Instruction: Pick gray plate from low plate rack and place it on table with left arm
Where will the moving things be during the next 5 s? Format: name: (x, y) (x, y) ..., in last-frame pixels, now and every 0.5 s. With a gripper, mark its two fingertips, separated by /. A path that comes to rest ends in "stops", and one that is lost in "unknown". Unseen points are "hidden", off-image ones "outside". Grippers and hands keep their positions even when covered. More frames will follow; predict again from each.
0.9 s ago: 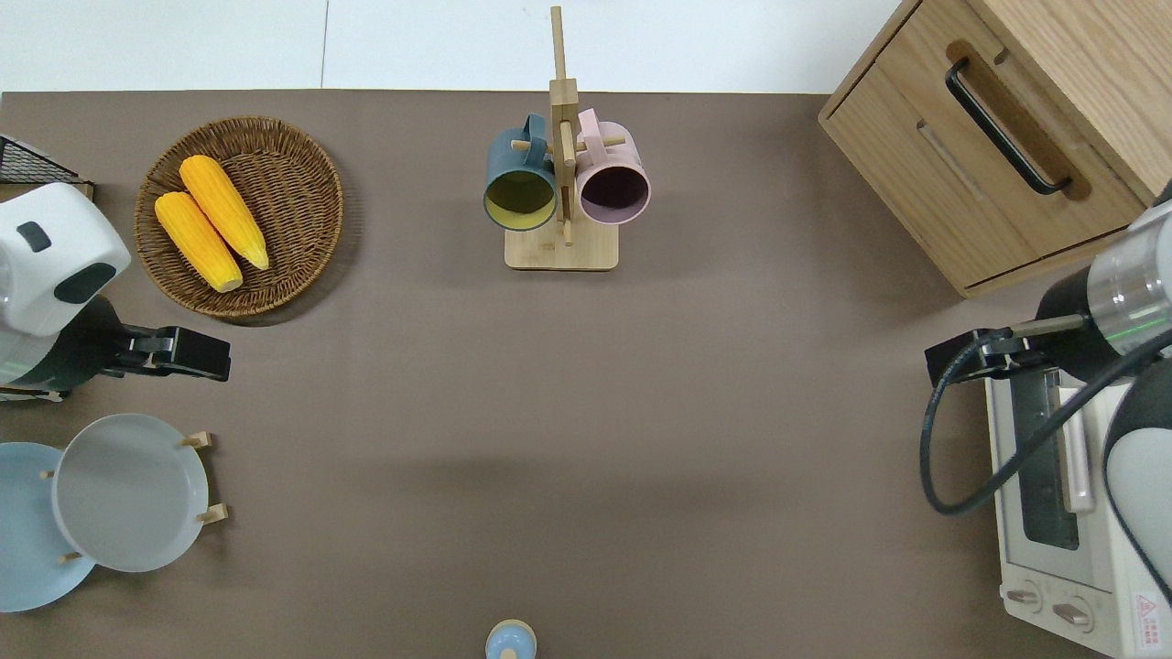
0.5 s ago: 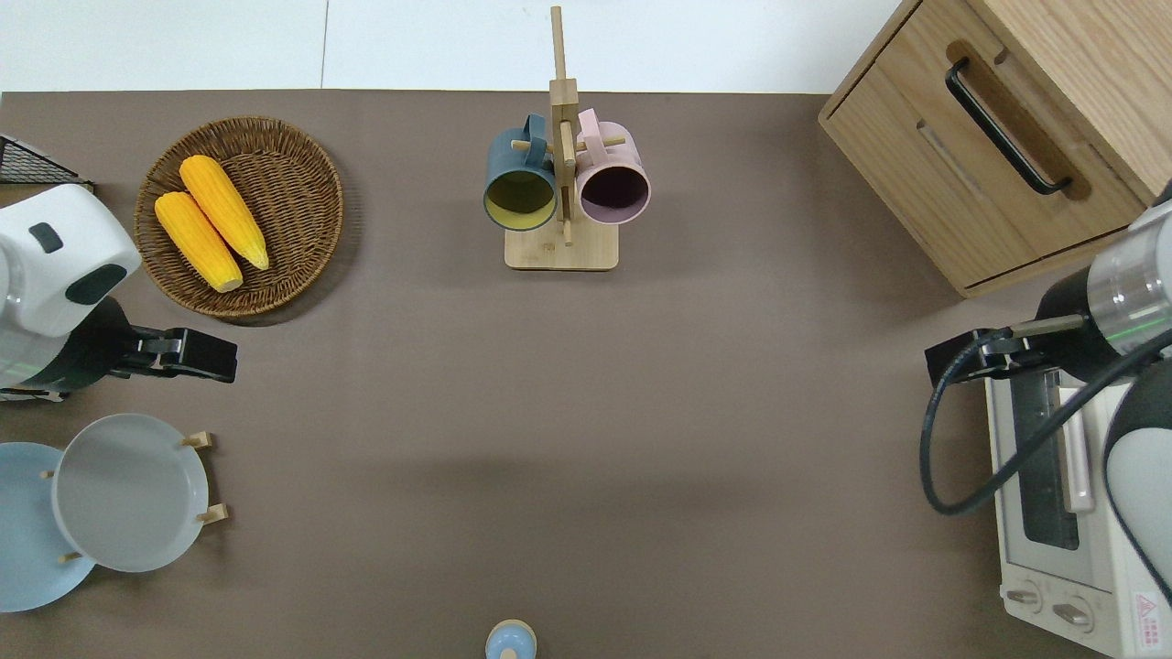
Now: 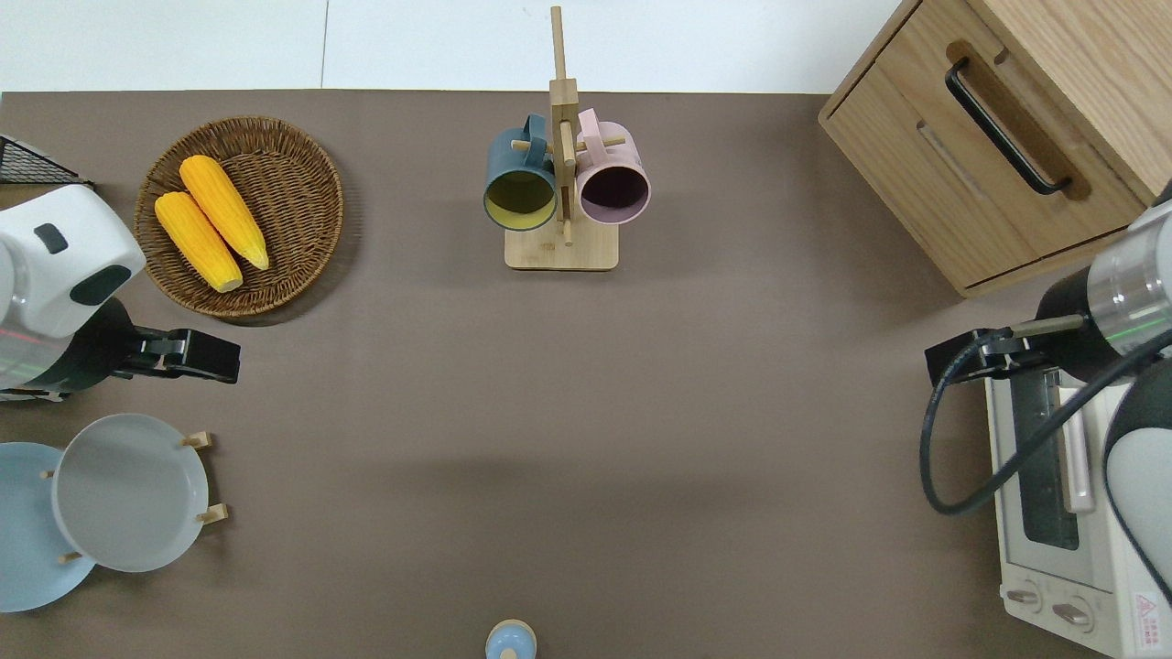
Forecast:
gray plate: (130, 492) (130, 492) (130, 492) (130, 492) (130, 492) (130, 492) (130, 492) (129, 493) (127, 494) (75, 499) (131, 490)
robot's left gripper: (232, 373)/(136, 370) (230, 408)/(134, 406) (231, 467)/(137, 464) (185, 473)/(88, 478) (110, 494)/(9, 508) (113, 505)/(18, 520) (118, 510)/(29, 524) (98, 510)/(59, 516) (83, 508)/(69, 510) (34, 515)/(18, 518) (55, 507)/(40, 510)

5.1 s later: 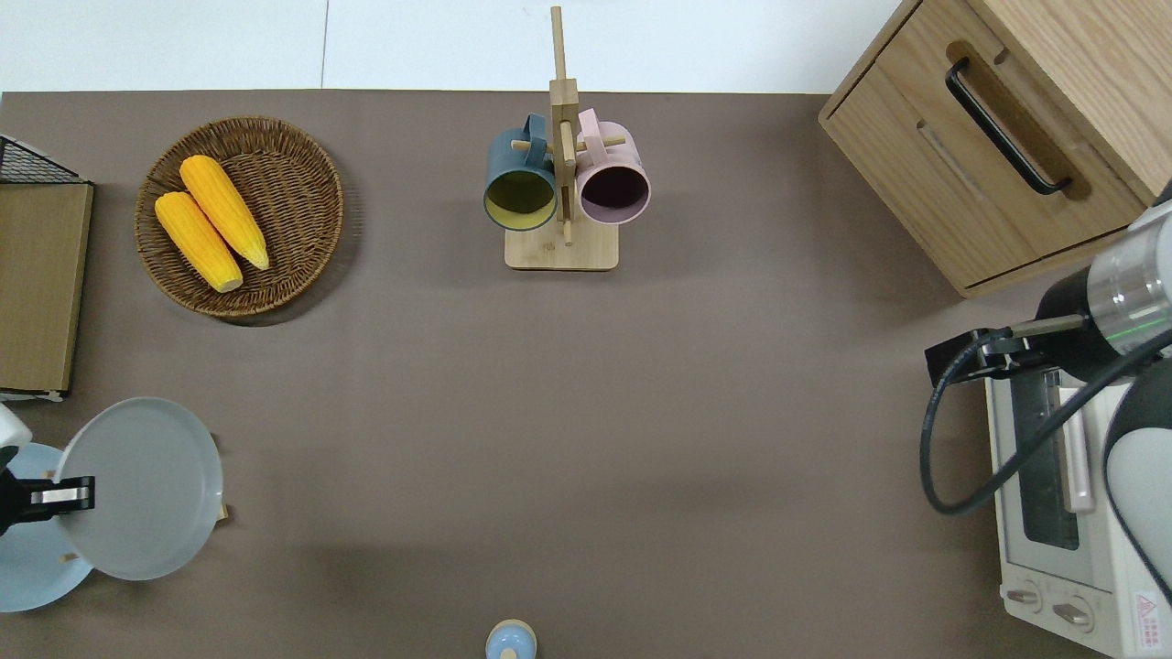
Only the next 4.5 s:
gray plate: (139, 489) (257, 482) (324, 483) (365, 487) (386, 494) (391, 498) (397, 498) (408, 495) stops
robot's left gripper: (75, 504)/(60, 506) (239, 486)/(227, 486) (308, 480)/(298, 479) (326, 487)/(317, 486) (338, 494)/(330, 493) (346, 496)/(338, 496) (353, 495)/(329, 494) (333, 492)/(293, 488) (286, 466)/(227, 465) (235, 423)/(144, 426)

